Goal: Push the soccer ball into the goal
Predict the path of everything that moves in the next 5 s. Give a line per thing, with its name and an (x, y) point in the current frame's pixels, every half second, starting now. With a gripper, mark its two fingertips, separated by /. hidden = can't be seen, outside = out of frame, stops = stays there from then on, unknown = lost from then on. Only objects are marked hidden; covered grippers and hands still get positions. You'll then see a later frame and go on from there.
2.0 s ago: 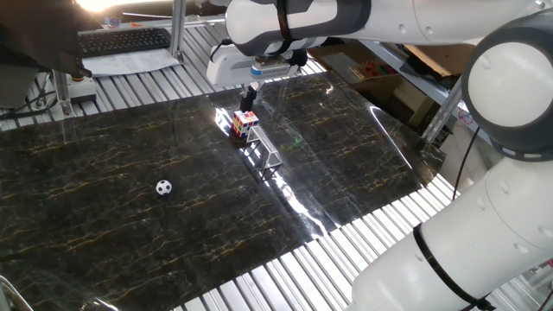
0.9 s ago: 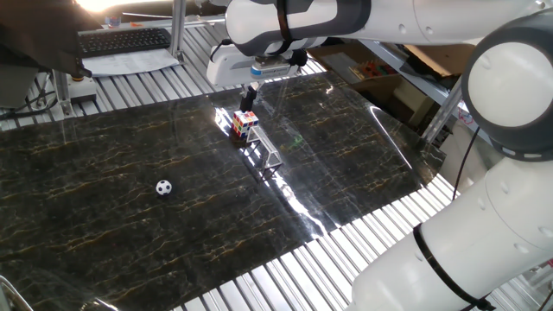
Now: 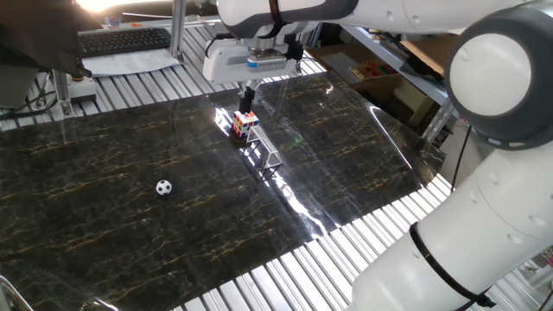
gripper: (245, 113)/(245, 113) (245, 113)/(245, 113) (245, 113)/(245, 113) (241, 115)/(241, 115) (236, 122)/(236, 122) (229, 127)/(229, 127) (228, 129)/(228, 129) (228, 129)/(228, 129) (222, 129)/(222, 129) (211, 134)/(211, 134) (199, 145)/(199, 145)

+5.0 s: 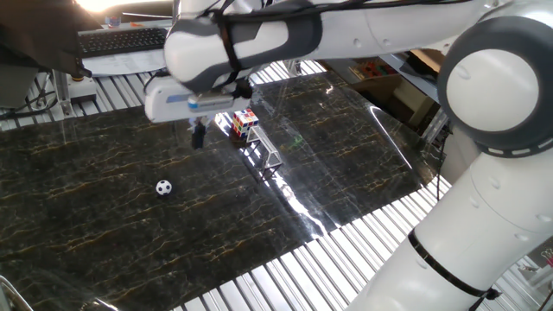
gripper: (199, 145)/(199, 145) (188, 153)/(188, 153) (186, 158)/(186, 158) (187, 158)/(187, 158) (178, 164)/(178, 164) (156, 176)/(156, 176) (157, 178)/(157, 178) (156, 179)/(156, 179) (148, 190)/(148, 190) (142, 192)/(142, 192) (141, 192)/(141, 192)

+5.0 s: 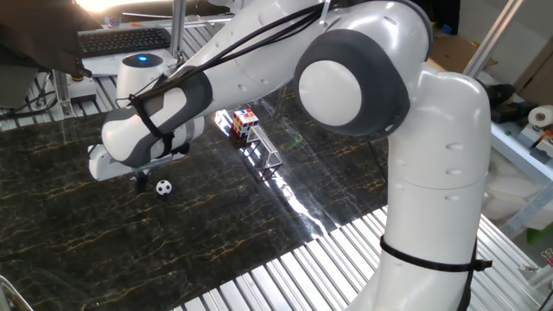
small soccer ball: (163, 187) (163, 187) (165, 187) (173, 187) (173, 187) (173, 187) (173, 187) (173, 187) (173, 187) (173, 187) (189, 180)
gripper: (141, 191)/(141, 191) (148, 192)/(148, 192) (154, 188)/(154, 188) (164, 182)/(164, 182) (180, 172)/(180, 172) (168, 172)/(168, 172) (154, 187)/(154, 187) (152, 204)/(152, 204) (153, 203)/(153, 203) (160, 195)/(160, 195) (178, 185)/(178, 185)

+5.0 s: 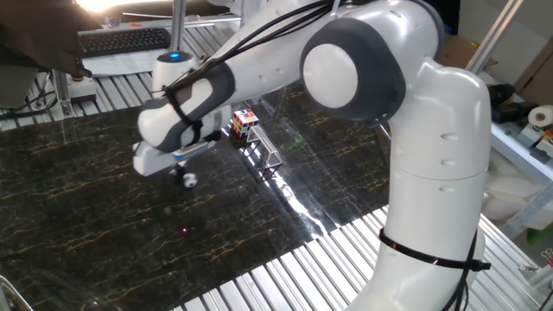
small soccer ball: (189, 180) (207, 172) (221, 162) (232, 149) (230, 143) (218, 143) (210, 142) (203, 139) (198, 135) stops
gripper: (178, 185)/(178, 185) (194, 178)/(194, 178) (192, 173)/(192, 173) (184, 165)/(184, 165) (178, 162)/(178, 162) (166, 158)/(166, 158) (156, 154)/(156, 154) (151, 150)/(151, 150) (145, 139)/(145, 139) stops

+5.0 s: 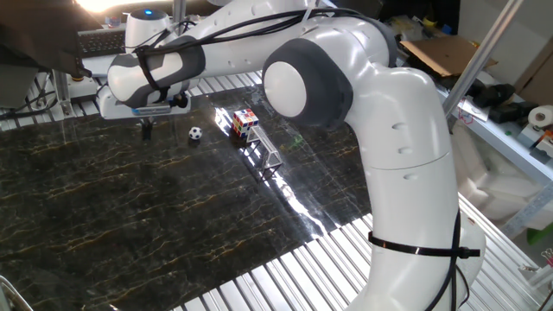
gripper: (146, 139)/(146, 139) (147, 140)/(147, 140) (148, 138)/(148, 138) (148, 127)/(148, 127) (158, 126)/(158, 126) (165, 128)/(165, 128) (170, 129)/(170, 129) (175, 131)/(175, 131) (179, 133)/(179, 133) (182, 134)/(182, 134) (186, 135)/(186, 135)

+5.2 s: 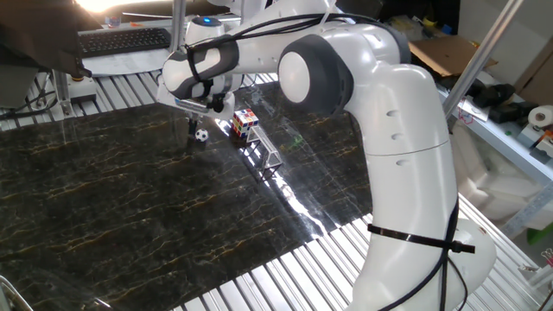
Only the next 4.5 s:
small soccer ball: (201, 135) (206, 137) (210, 137) stops
gripper: (192, 134)/(192, 134) (198, 134)/(198, 134) (201, 134)/(201, 134) (201, 134)/(201, 134) (197, 131)/(197, 131) (199, 129)/(199, 129) (200, 132)/(200, 132) (199, 132)/(199, 132) (203, 129)/(203, 129) (204, 130)/(204, 130)

